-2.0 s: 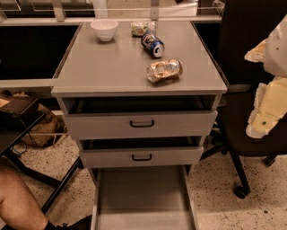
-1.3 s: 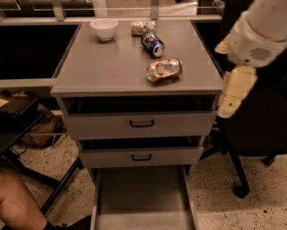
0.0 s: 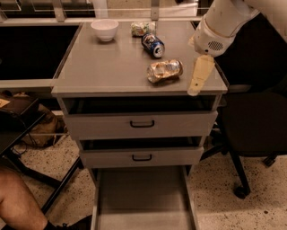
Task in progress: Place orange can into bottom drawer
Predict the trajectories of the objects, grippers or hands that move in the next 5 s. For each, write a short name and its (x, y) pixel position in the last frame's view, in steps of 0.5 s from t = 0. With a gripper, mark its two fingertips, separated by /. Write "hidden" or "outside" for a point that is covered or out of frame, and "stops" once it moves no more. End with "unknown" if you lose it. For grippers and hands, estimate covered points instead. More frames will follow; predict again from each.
orange can: (165, 71) (165, 71) (165, 71) (165, 71) (165, 71) (164, 69) (164, 68) (169, 71) (174, 73) (179, 81) (181, 98)
robot gripper: (192, 93)/(189, 43) (183, 87)/(181, 40) (174, 83)/(172, 39) (171, 83)/(168, 44) (168, 83)/(164, 49) (165, 81)/(161, 55) (163, 77)/(161, 58) (168, 80)/(166, 60) (173, 84)/(171, 62) (177, 91)/(176, 69) (178, 109)/(177, 87)

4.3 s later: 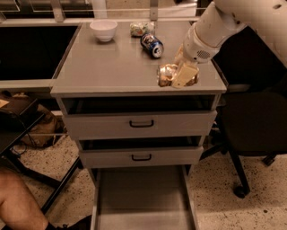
orange can: (178, 75) (181, 92) (183, 109) (183, 125) (177, 138) (171, 151) (163, 164) (157, 174) (156, 175) (157, 177) (159, 184)
robot gripper: (176, 86)/(175, 63) (178, 103)/(177, 81) (179, 120)/(179, 99) (179, 136)/(178, 115) (173, 148)/(173, 128) (168, 161)/(168, 142) (160, 173)/(160, 155) (154, 182)/(154, 165) (153, 182)/(153, 166) (155, 184)/(155, 169) (156, 192)/(158, 177)

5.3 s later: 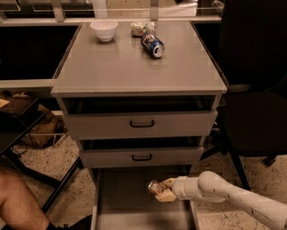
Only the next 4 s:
orange can: (160, 190) (162, 192) (162, 190) (159, 200) (158, 205) (157, 209) (156, 212) (156, 211) (158, 210)
robot gripper: (157, 198)/(161, 183) (159, 200)/(164, 186) (159, 198)/(164, 184) (156, 207)/(161, 193) (154, 212)/(159, 198) (153, 215)/(158, 202) (152, 218)/(157, 204) (151, 217)/(157, 204) (148, 212)/(156, 202)

